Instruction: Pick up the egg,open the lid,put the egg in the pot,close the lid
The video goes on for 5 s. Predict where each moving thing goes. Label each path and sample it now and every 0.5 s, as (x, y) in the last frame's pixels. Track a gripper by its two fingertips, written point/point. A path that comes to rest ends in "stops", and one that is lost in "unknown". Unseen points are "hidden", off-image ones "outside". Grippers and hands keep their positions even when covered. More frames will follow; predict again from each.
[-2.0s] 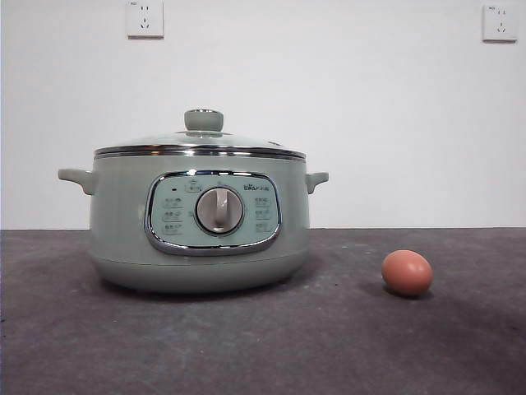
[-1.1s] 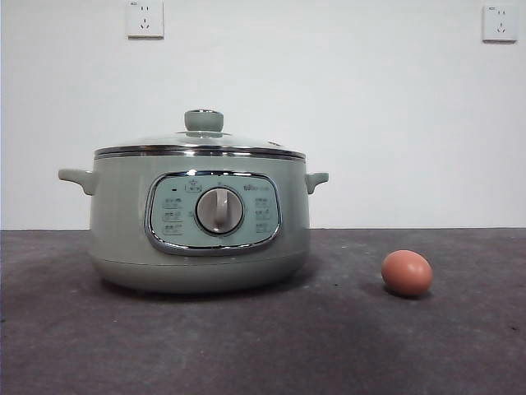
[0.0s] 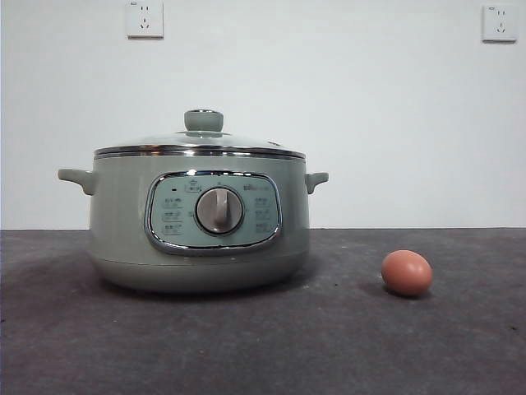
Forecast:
glass pot lid with knob: (200, 141) (200, 141) (200, 141) (200, 141) (200, 141) (200, 141) (199, 141) (180, 109) (135, 27) (64, 2) (14, 1)
left gripper: outside outside outside outside (175, 107)/(225, 86) (183, 132)/(229, 121) (188, 128)/(224, 125) (187, 128)/(224, 125) outside outside outside
right gripper: outside outside outside outside outside outside outside outside (450, 49)/(520, 93) (387, 152)/(459, 178) (366, 249)/(444, 259)

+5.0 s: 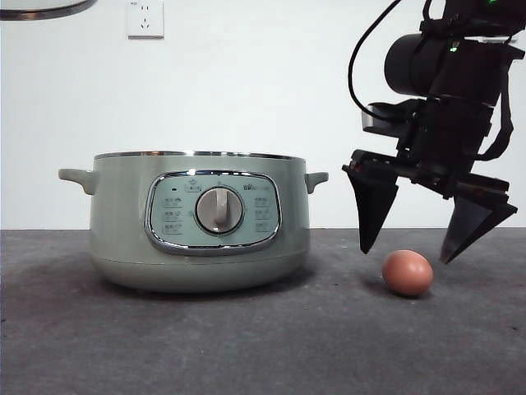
glass pot lid with knob: (12, 1) (4, 0) (5, 1) (5, 1) (5, 1) (5, 1) (5, 1) (12, 2) (80, 21) (153, 69) (196, 123)
brown egg: (407, 273) (407, 273) (402, 237) (319, 86) (224, 128) hidden hidden hidden hidden hidden hidden
right gripper: (365, 253)/(444, 263) (382, 283)/(440, 288) (375, 246)/(424, 243) (295, 89)/(337, 94) (201, 143)/(238, 148) (191, 206)/(228, 211) (189, 205)/(232, 209) (188, 101)/(248, 109) outside outside outside

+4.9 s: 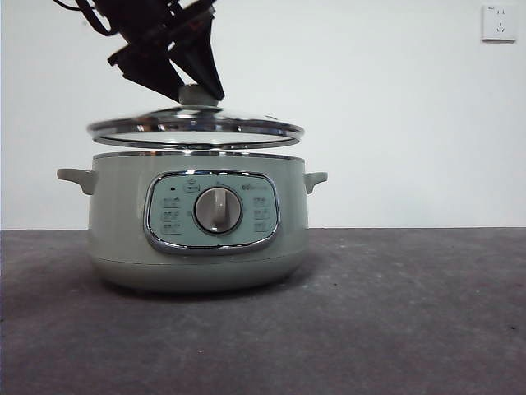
glass pot lid with knob: (196, 120) (200, 139) stops
left gripper: (184, 104)/(222, 100) (189, 126)/(225, 123) (187, 124)/(224, 121) (171, 81)/(208, 67) outside outside outside outside outside outside outside

